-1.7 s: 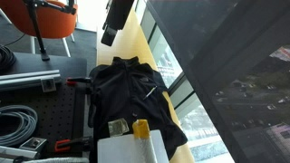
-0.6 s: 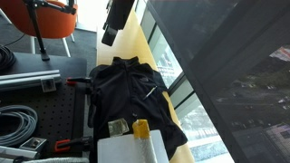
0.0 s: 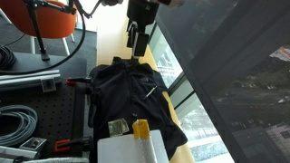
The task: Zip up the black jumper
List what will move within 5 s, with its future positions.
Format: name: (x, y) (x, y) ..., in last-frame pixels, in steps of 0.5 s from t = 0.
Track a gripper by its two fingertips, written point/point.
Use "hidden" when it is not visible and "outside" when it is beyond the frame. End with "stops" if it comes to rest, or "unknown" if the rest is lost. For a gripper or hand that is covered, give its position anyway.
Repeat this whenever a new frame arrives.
gripper: (134, 63)/(130, 48) (133, 73)/(128, 58) (135, 90)/(130, 75) (136, 107)/(132, 91) (137, 117)/(131, 101) (135, 119)/(129, 104) (135, 118)/(129, 103) (135, 116)/(128, 103) (136, 105)/(130, 93) (140, 101)/(133, 89) (147, 114)/(140, 100)

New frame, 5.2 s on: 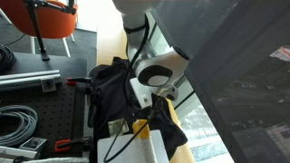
small zipper pull: (133, 115) (133, 115) (133, 115) (133, 115) (133, 115) (134, 115) (133, 108) (132, 101) (131, 94) (129, 86) (127, 80)
gripper: (145, 117)/(138, 103) (140, 116)/(133, 102) (137, 116)/(131, 102) (137, 116)/(131, 103) (134, 114)/(132, 108) (134, 111)/(133, 110) (136, 108)/(136, 107) (134, 99)/(134, 98) (133, 88)/(132, 87) (131, 83)/(130, 82) (131, 78)/(130, 77)

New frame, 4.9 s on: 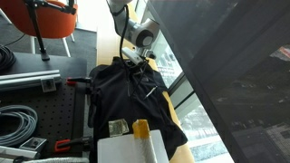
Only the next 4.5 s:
small zipper pull: (127, 81) (126, 71) (124, 62) (123, 60) (123, 60) stops
gripper: (131, 79)/(130, 78) (129, 71)/(128, 70) (125, 62)/(125, 62) (124, 58)/(123, 58) (125, 57)/(124, 56) (128, 53)/(124, 50) (145, 55)/(135, 49) (153, 74)/(145, 62) (157, 73)/(147, 56) (155, 69)/(143, 50)

